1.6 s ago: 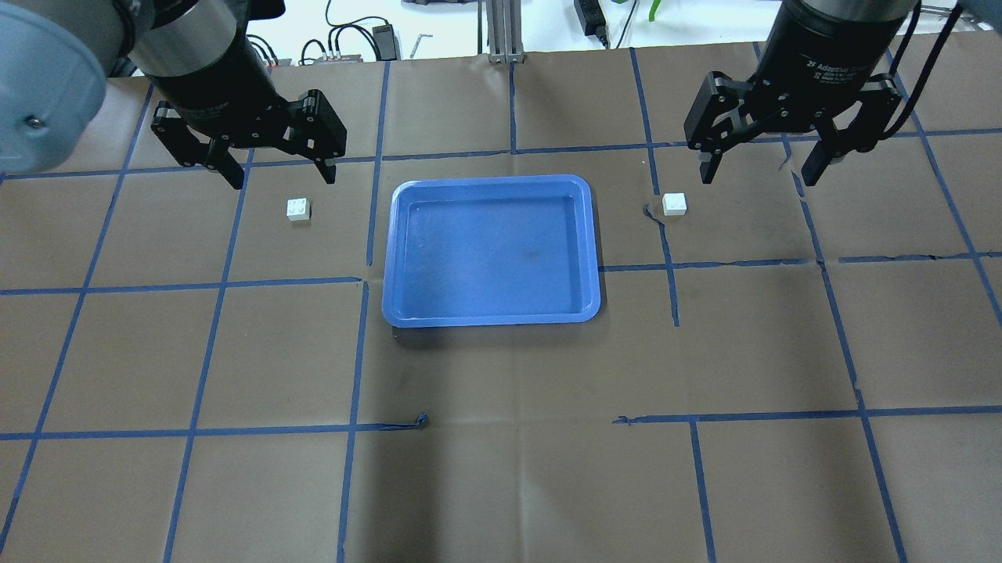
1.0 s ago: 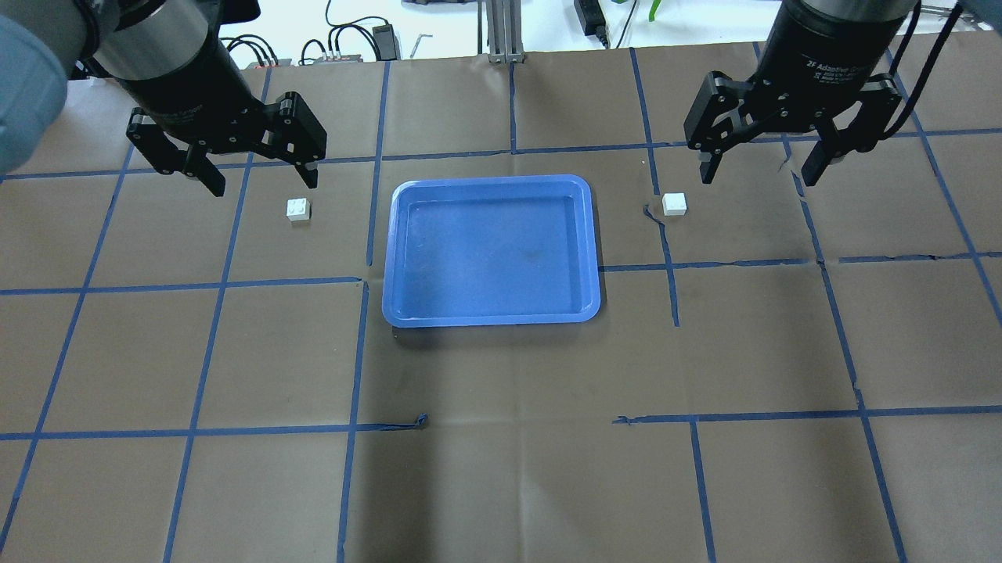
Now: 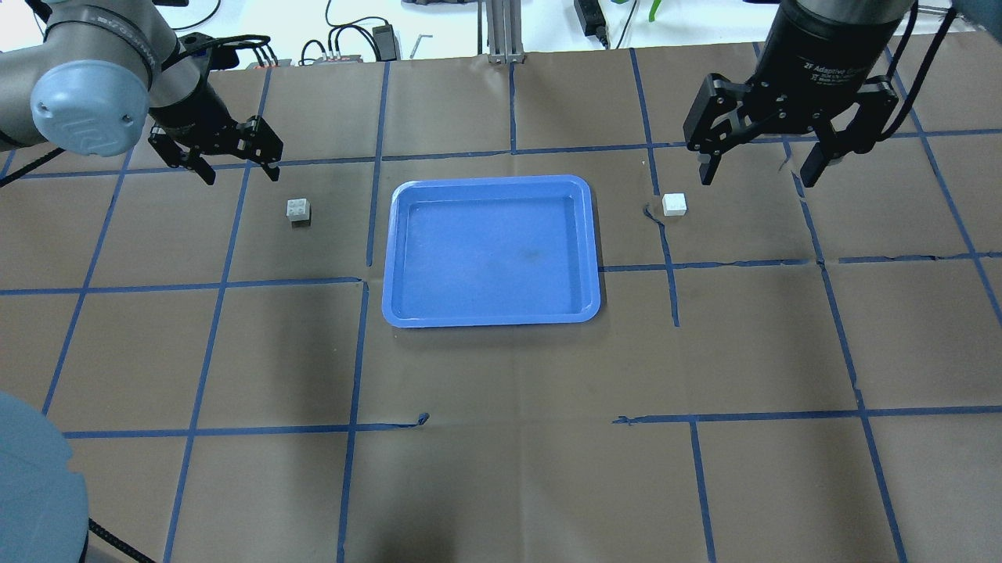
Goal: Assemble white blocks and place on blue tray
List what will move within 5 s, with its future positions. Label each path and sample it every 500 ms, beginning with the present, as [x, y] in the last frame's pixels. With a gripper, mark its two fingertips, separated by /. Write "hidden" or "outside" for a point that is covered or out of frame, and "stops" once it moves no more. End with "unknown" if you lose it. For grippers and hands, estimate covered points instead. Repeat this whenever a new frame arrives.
small white block: [297, 210] [297, 210] [297, 210] [305, 207] [318, 202] [342, 200] [450, 228] [473, 243] [488, 256] stops
robot's left gripper: [214, 178]/[273, 174] [251, 191]/[301, 187] [263, 203]/[311, 200] [278, 215]/[308, 213] [285, 212]/[303, 211] [337, 203]/[355, 206] [431, 224]/[446, 235] [472, 239]/[478, 256] [478, 250]/[480, 268] [479, 255]/[481, 275] [477, 233]/[482, 280]
robot's right gripper: [707, 178]/[800, 181] [708, 184]/[793, 171] [729, 189]/[773, 143] [799, 151]/[794, 92] [795, 144]/[781, 89] [749, 163]/[734, 116] [715, 198]/[703, 153] [692, 217]/[683, 172] [686, 224]/[677, 181] [682, 220]/[675, 185] [679, 208]/[676, 191]

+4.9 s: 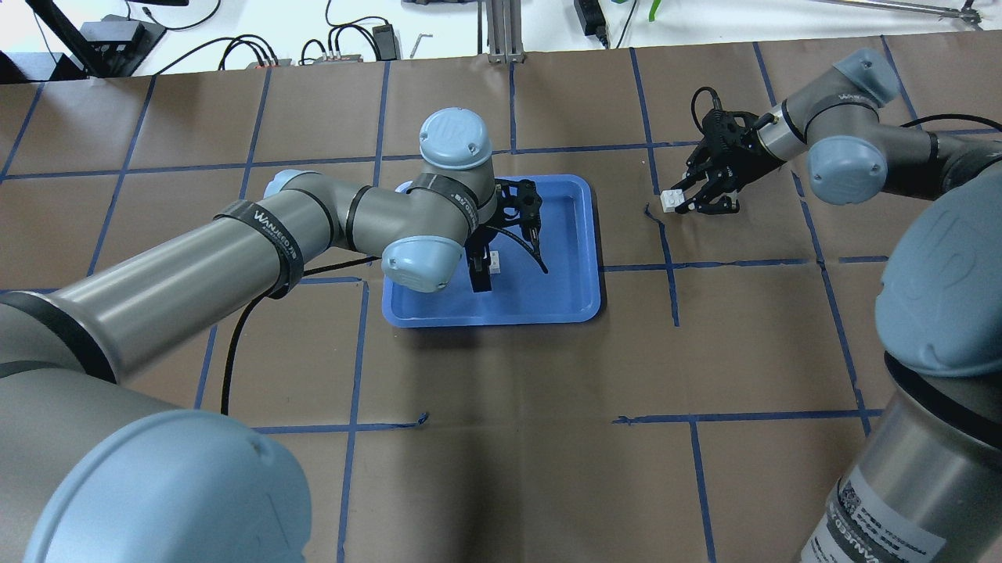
small white block: [672, 200] [675, 182] [678, 163] [605, 185] [539, 216] [515, 241] [511, 257] stops
robot's left gripper: [478, 238]/[482, 282] [457, 212]/[463, 263] [396, 194]/[408, 256] [332, 208]/[383, 259] [254, 195]/[338, 201] [229, 191]/[315, 186] [216, 197]/[303, 192] [195, 229]/[287, 224] stops
robot's right gripper: [678, 209]/[675, 192] [683, 196]/[680, 179] [684, 174]/[682, 155] [610, 197]/[610, 178] [538, 226]/[540, 207] [517, 254]/[518, 235] [516, 269]/[517, 250] [510, 273]/[512, 254] stops

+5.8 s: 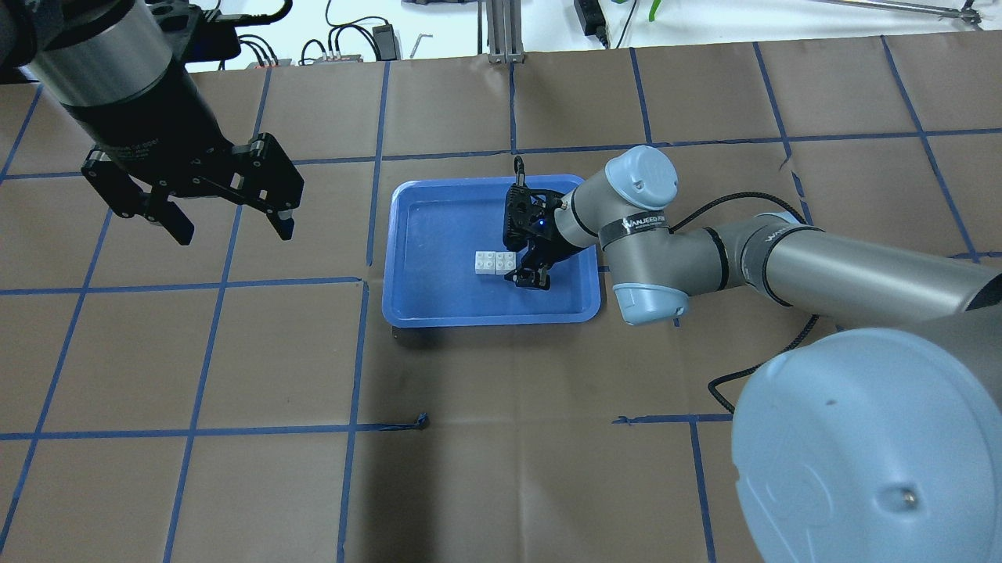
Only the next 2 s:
robot's right gripper: [509, 276]/[511, 251] [509, 263]/[519, 216] [538, 229]/[557, 184] [602, 208]/[634, 170] [673, 192]/[732, 164]

